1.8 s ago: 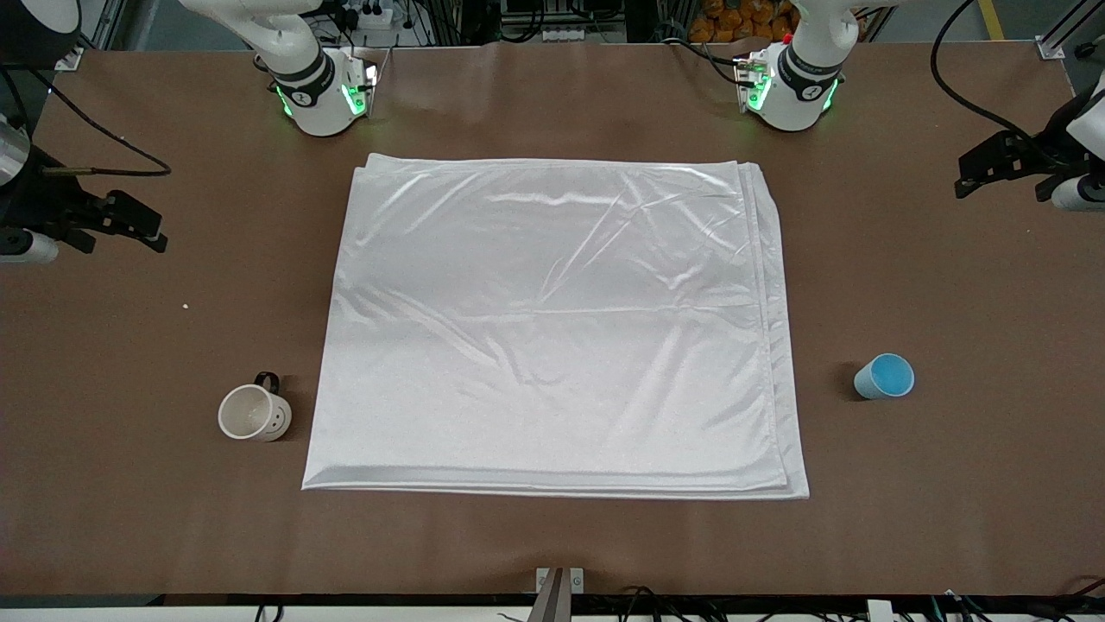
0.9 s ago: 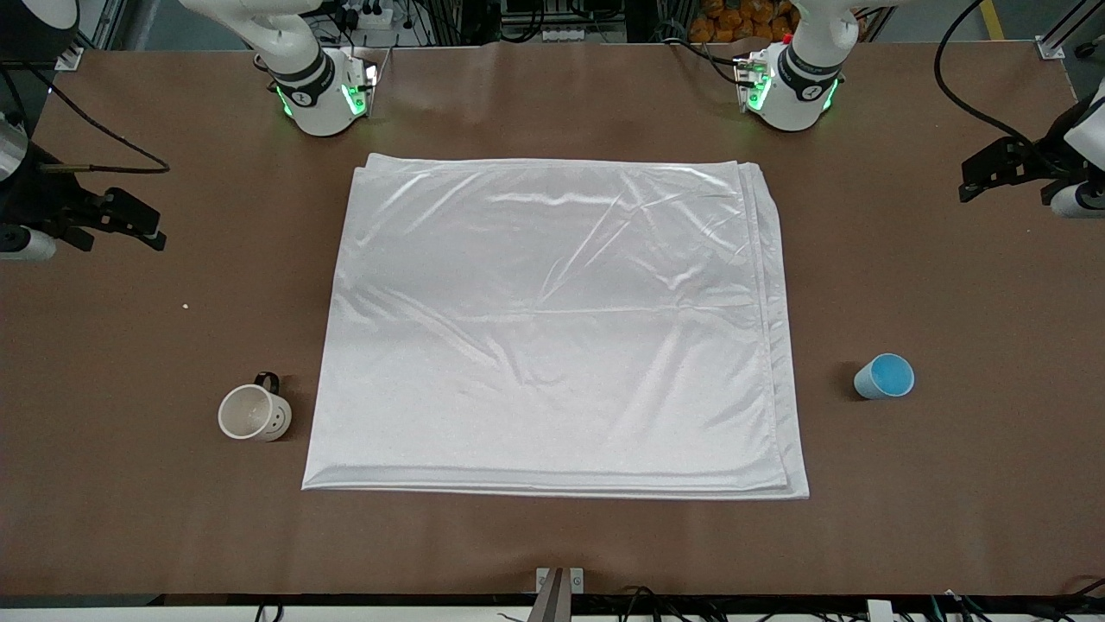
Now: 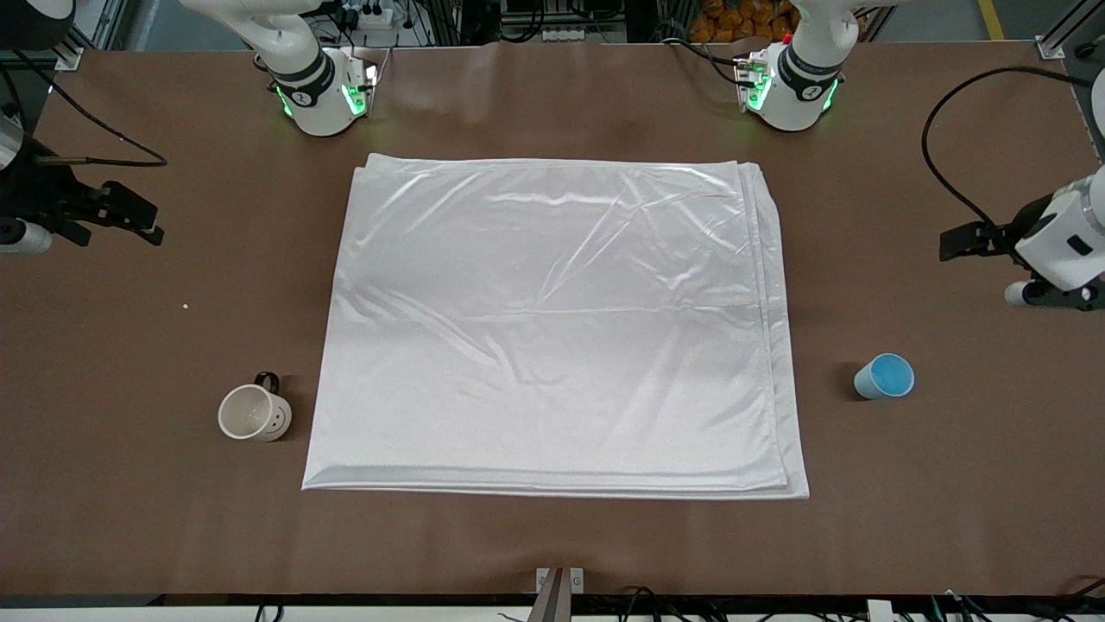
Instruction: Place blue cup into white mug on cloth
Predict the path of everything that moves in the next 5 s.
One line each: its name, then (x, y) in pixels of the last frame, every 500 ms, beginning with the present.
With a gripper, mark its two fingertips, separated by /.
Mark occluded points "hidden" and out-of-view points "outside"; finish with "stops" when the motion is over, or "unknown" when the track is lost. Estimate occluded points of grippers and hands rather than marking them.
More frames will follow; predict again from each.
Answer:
white mug: (254, 411) (254, 411) (254, 411) (254, 411) (250, 417) (255, 419) (317, 399) (461, 355) (553, 323) (570, 322) (572, 325)
blue cup: (884, 377) (884, 377) (884, 377) (884, 377) (886, 382) (888, 388) (884, 393) (833, 393) (764, 377) (715, 365) (686, 358)
left gripper: (159, 244)/(164, 232) (219, 314)/(223, 304) (268, 363)/(271, 352) (271, 390)/(276, 378) (264, 397)/(270, 383) (267, 399)/(274, 383) (328, 374)/(335, 358) (468, 327)/(476, 314) (560, 302)/(570, 290) (575, 303)/(586, 290) (565, 292)/(579, 277)
right gripper: (941, 261)/(941, 251) (919, 330)/(919, 320) (894, 370)/(894, 361) (900, 385)/(900, 375) (900, 390)/(900, 380) (902, 395)/(901, 384) (894, 398)/(892, 387) (843, 396)/(837, 386) (770, 383)/(763, 373) (716, 372)/(709, 361) (686, 363)/(679, 353)

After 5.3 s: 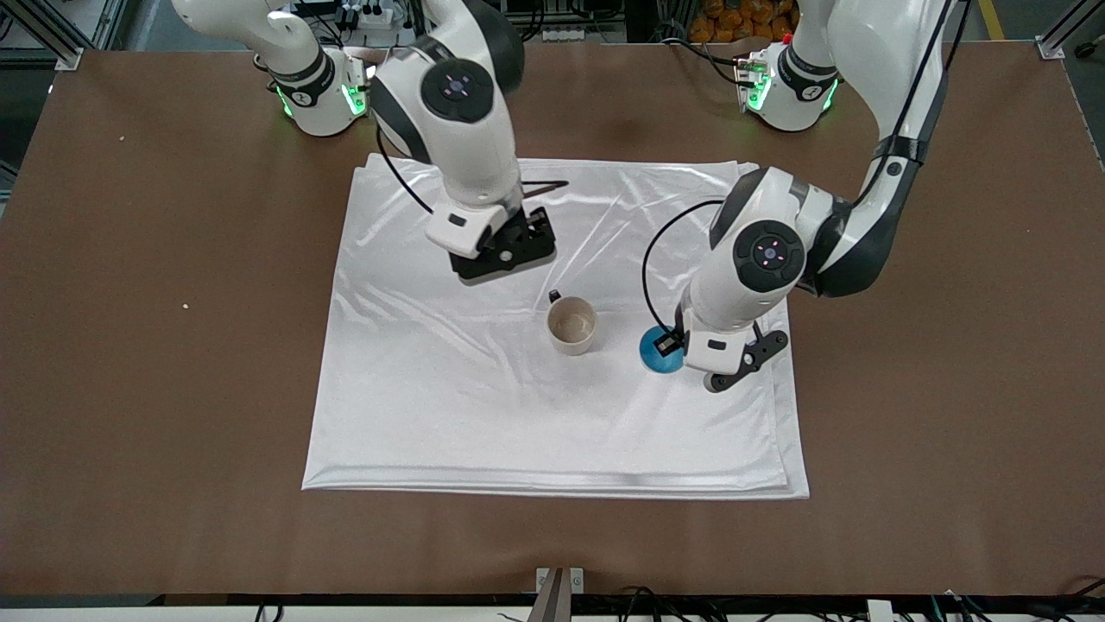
blue cup: (663, 349) (592, 311) (570, 309) (568, 318) (572, 323) hidden (587, 325) stops
left gripper: (530, 256)/(549, 238) (370, 226)/(376, 207) (185, 249)/(190, 235) (139, 253)/(144, 239) (139, 254)/(144, 240) (151, 252)/(157, 238) (159, 251)/(164, 238) stops
right gripper: (663, 354)/(656, 344) (592, 314)/(584, 304) (566, 313)/(559, 301) (563, 318)/(555, 306) (565, 325)/(556, 313) (566, 338)/(558, 324) (570, 352)/(563, 340) (679, 388)/(672, 376) (809, 406)/(802, 393) (914, 385)/(909, 372) (987, 298)/(982, 286)

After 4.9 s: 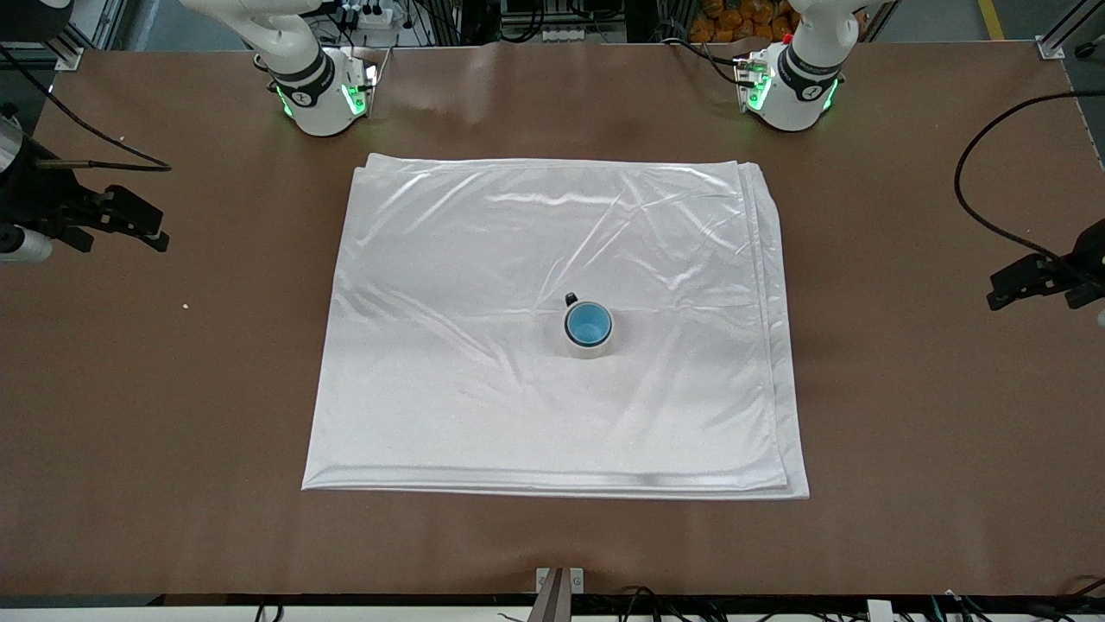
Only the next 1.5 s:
right gripper: (993, 309)/(988, 297) (965, 252)/(962, 240) (960, 216)/(957, 203) (958, 201)/(955, 187)

